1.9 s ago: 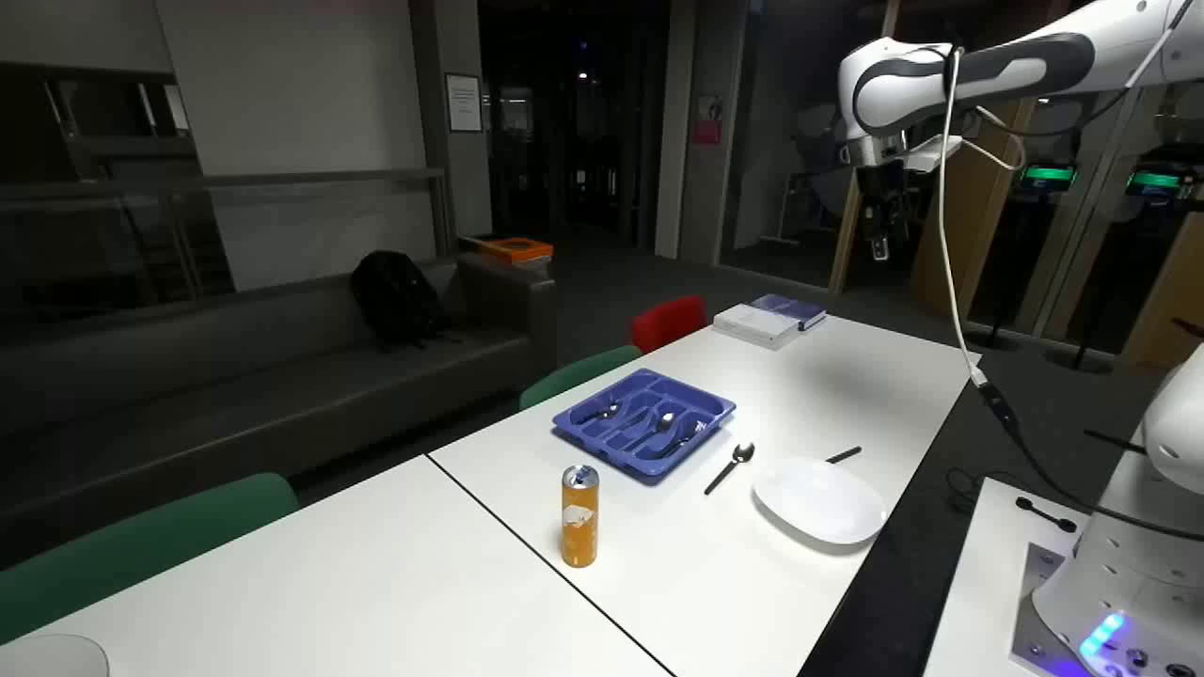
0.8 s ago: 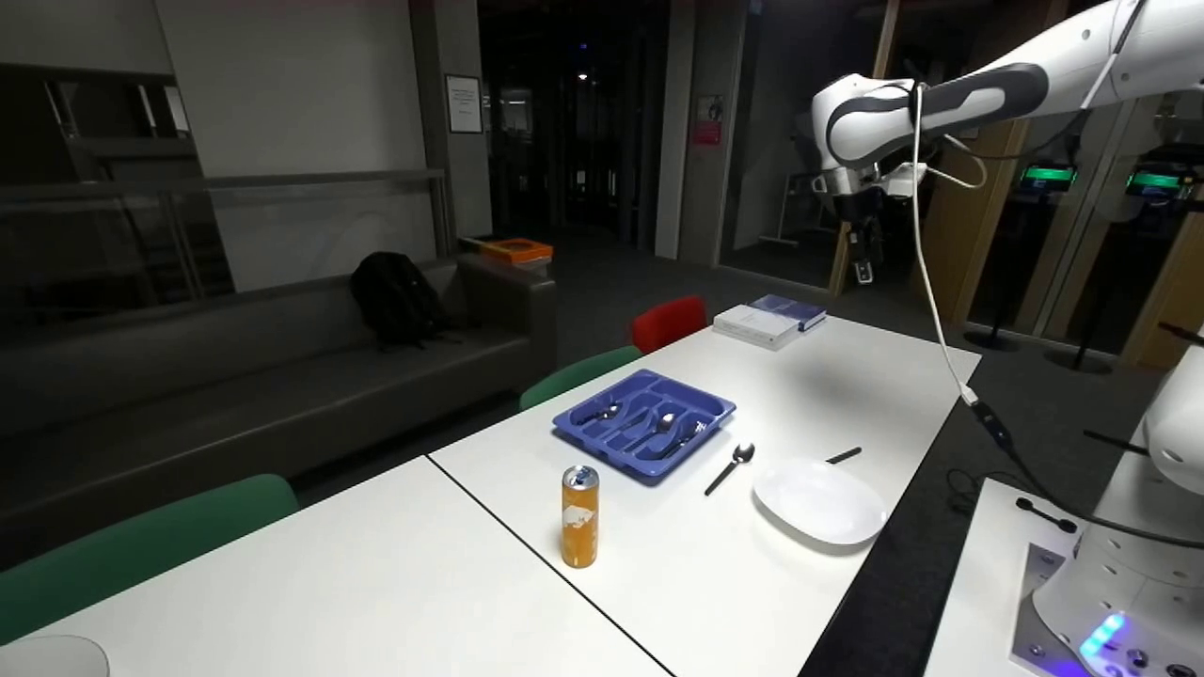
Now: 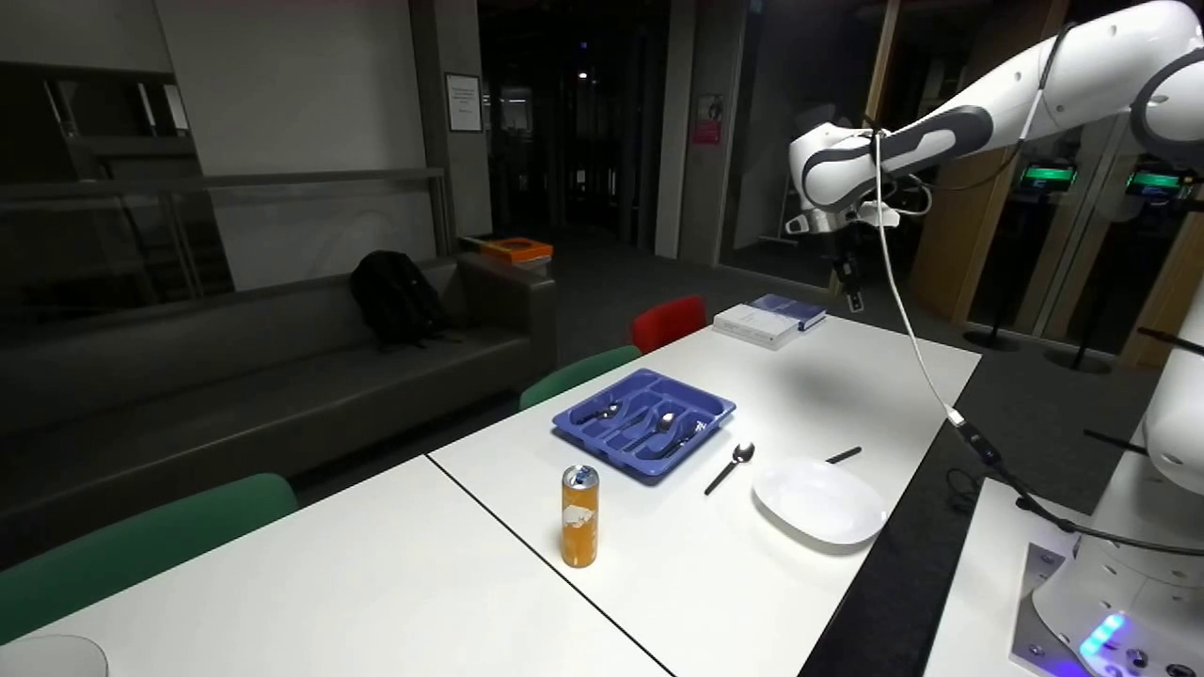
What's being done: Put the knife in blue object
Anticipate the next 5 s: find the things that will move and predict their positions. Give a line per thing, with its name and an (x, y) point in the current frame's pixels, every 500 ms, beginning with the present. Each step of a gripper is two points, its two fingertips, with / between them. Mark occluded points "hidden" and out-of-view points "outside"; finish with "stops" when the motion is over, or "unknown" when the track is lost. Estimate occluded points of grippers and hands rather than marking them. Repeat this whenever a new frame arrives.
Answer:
gripper: (851, 295)/(858, 310) (819, 305)/(835, 323) (824, 338)/(851, 353) (840, 353)/(873, 363) (830, 361)/(862, 371) (814, 392)/(839, 405) (827, 418)/(854, 431) (822, 425)/(846, 444) (828, 431)/(851, 454) stops

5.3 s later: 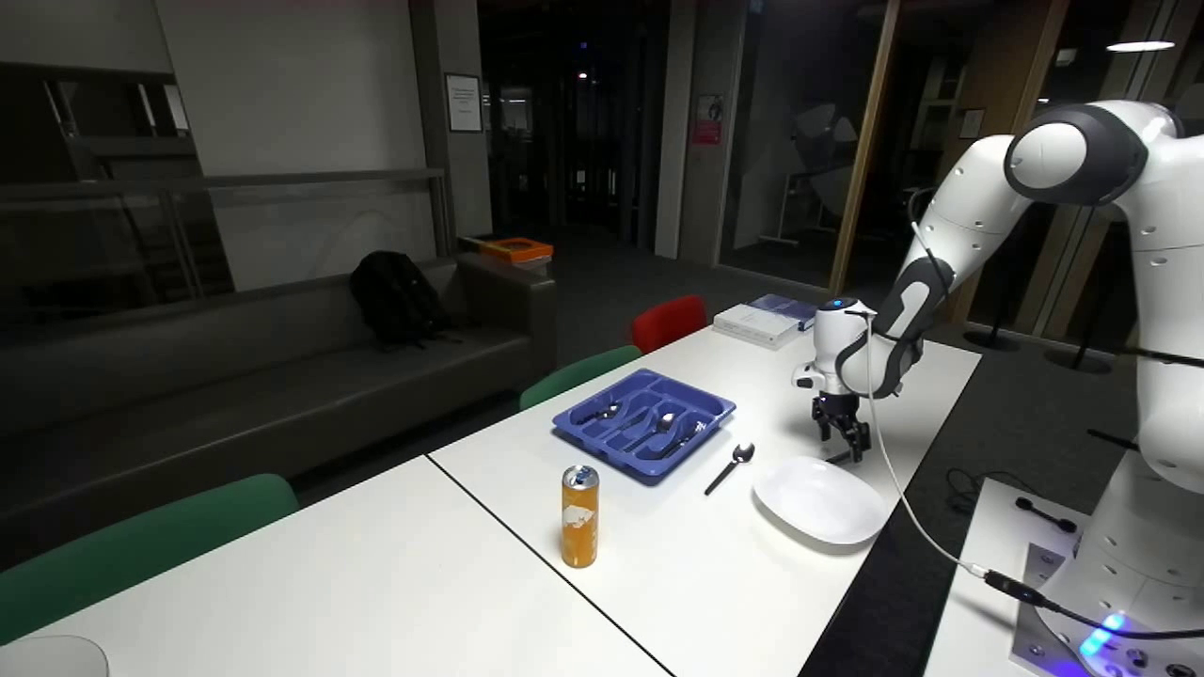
gripper: (825, 439)/(853, 461) (824, 442)/(852, 464) (824, 445)/(852, 466) (830, 452)/(843, 463) (836, 457)/(837, 458) (837, 452)/(837, 452) (839, 427)/(840, 428) (831, 412)/(846, 427) (822, 415)/(851, 439) (814, 419)/(845, 443) (819, 427)/(849, 452)

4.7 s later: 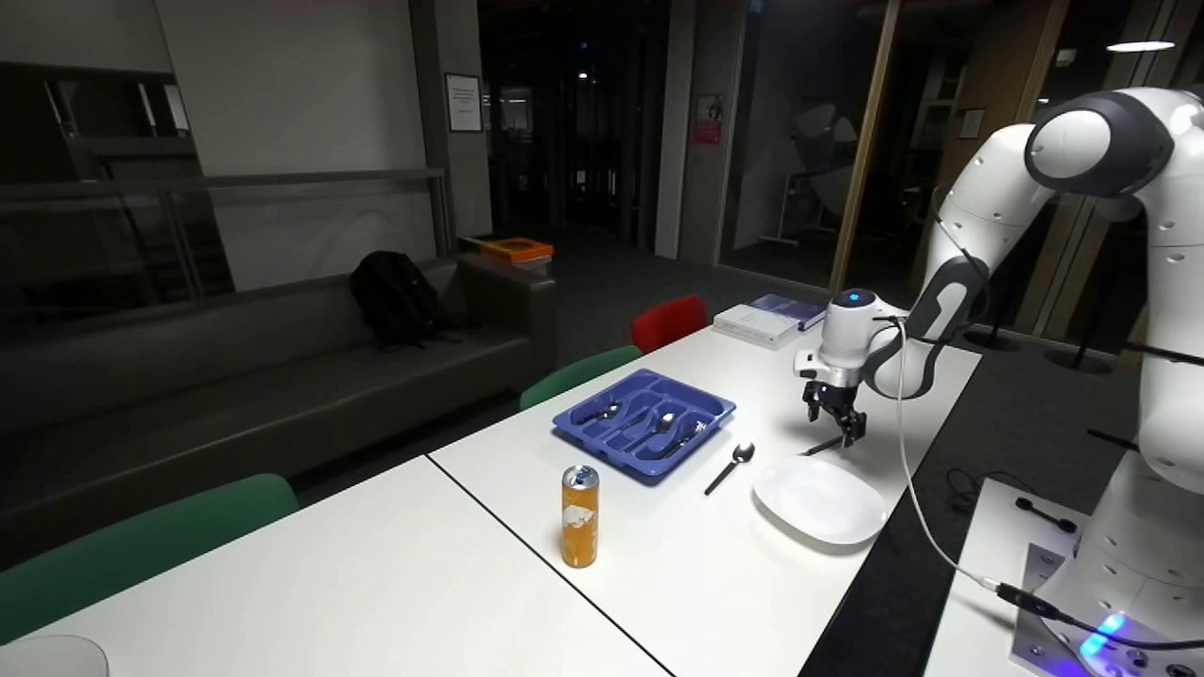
table knife: (807, 451) (807, 451) (807, 451) (807, 451) (807, 451) (807, 451) (807, 451) (805, 450) (803, 448) (803, 438) (803, 408)
gripper: (813, 420)/(843, 445) (820, 429)/(850, 453) (817, 430)/(847, 454) (817, 429)/(846, 453) (817, 430)/(844, 453) (815, 431)/(842, 453) (816, 435)/(843, 457) (817, 437)/(833, 451) (821, 441)/(825, 444) (822, 440)/(825, 443) (822, 402)/(824, 405)

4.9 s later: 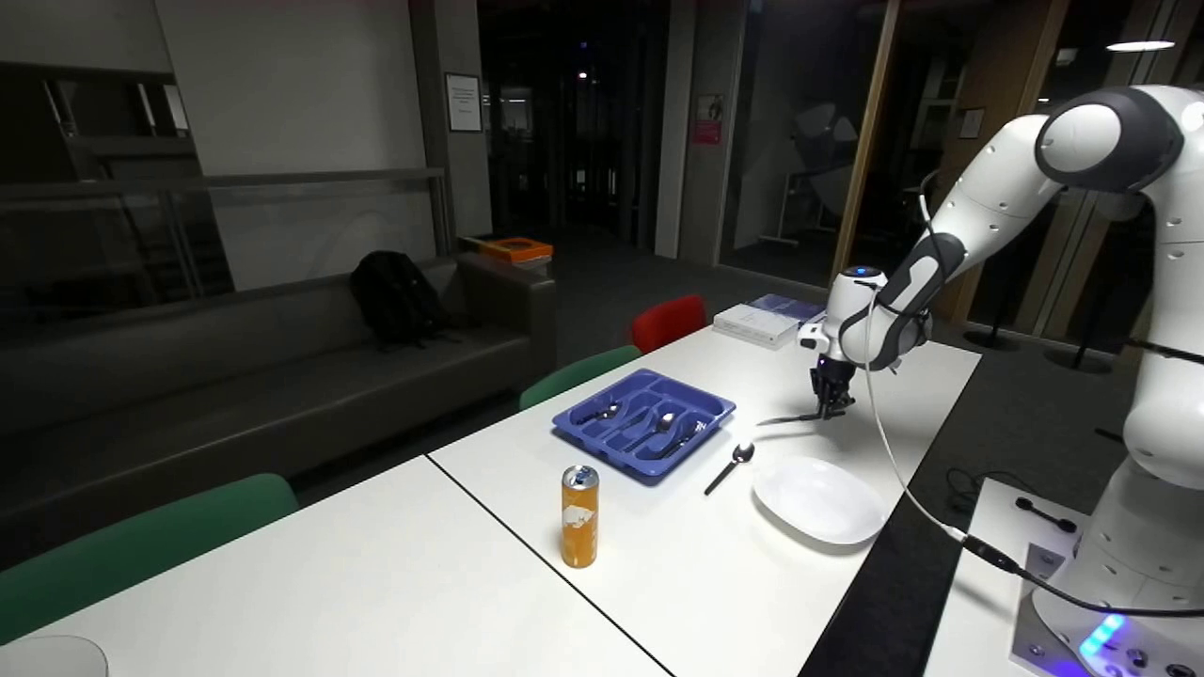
table knife: (801, 418) (809, 381) (806, 373) (805, 372) (792, 386) (775, 403) (766, 408) (766, 408) (754, 410) (734, 403) (712, 394)
gripper: (821, 415)/(824, 419) (831, 377)/(833, 380) (830, 379)/(831, 381) (830, 381)/(831, 383) (806, 382)/(806, 384) (779, 406)/(777, 407) (785, 417)/(782, 419) (786, 417)/(783, 419) (778, 421)/(775, 422) (741, 412)/(737, 412) (717, 409)/(712, 408)

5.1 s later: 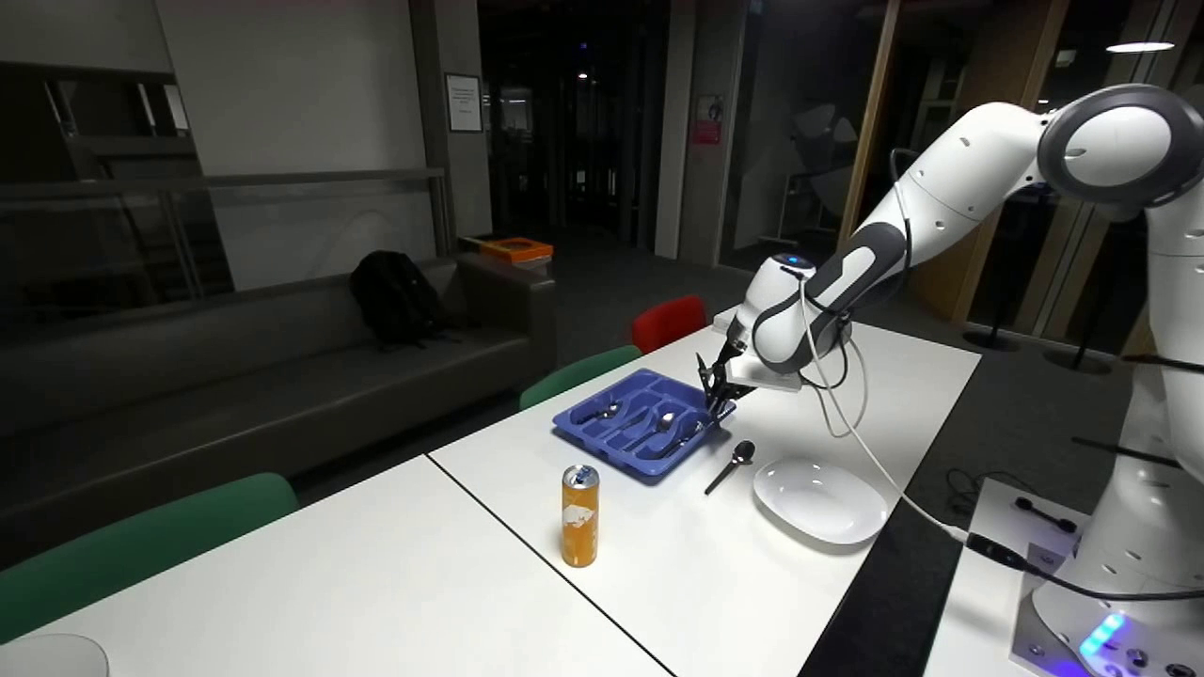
table knife: (709, 393) (700, 393) (691, 393) (678, 392) (660, 393) (646, 395) (634, 395) (627, 390) (622, 392) (617, 394) (613, 397)
gripper: (714, 409)/(709, 408) (694, 405)/(689, 404) (695, 405)/(690, 405) (684, 393)/(679, 391) (664, 392)/(660, 389) (648, 400)/(644, 397) (638, 399)/(634, 396) (633, 392)/(628, 389) (624, 400)/(620, 397) (617, 402)/(613, 399) (617, 392)/(613, 389)

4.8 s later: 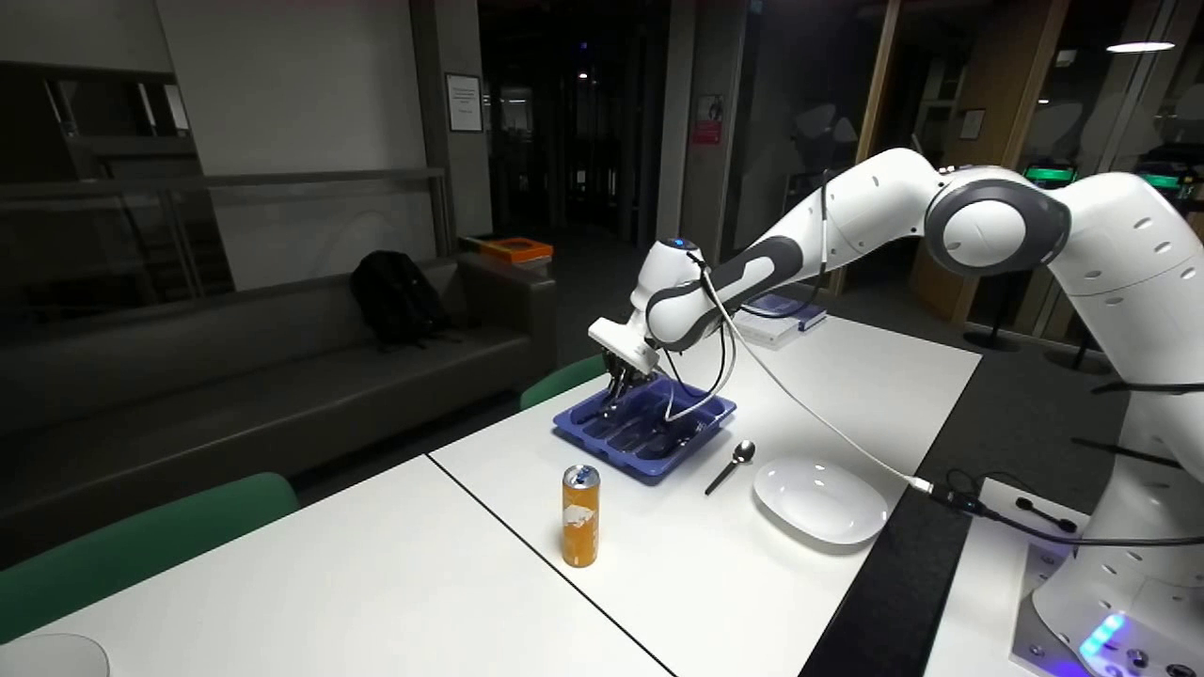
table knife: (613, 395) (612, 400) (611, 404) (609, 410) (608, 413) (608, 414) (609, 414) (611, 416) (611, 421) stops
gripper: (617, 395)/(613, 392) (617, 394)/(613, 391) (615, 404)/(611, 401) (611, 412)/(607, 409) (610, 414)/(606, 412) (609, 416)/(605, 413) (610, 416)/(607, 413) (613, 420)/(609, 417) (616, 427)/(606, 419) (623, 428)/(597, 409) (616, 414)/(586, 391)

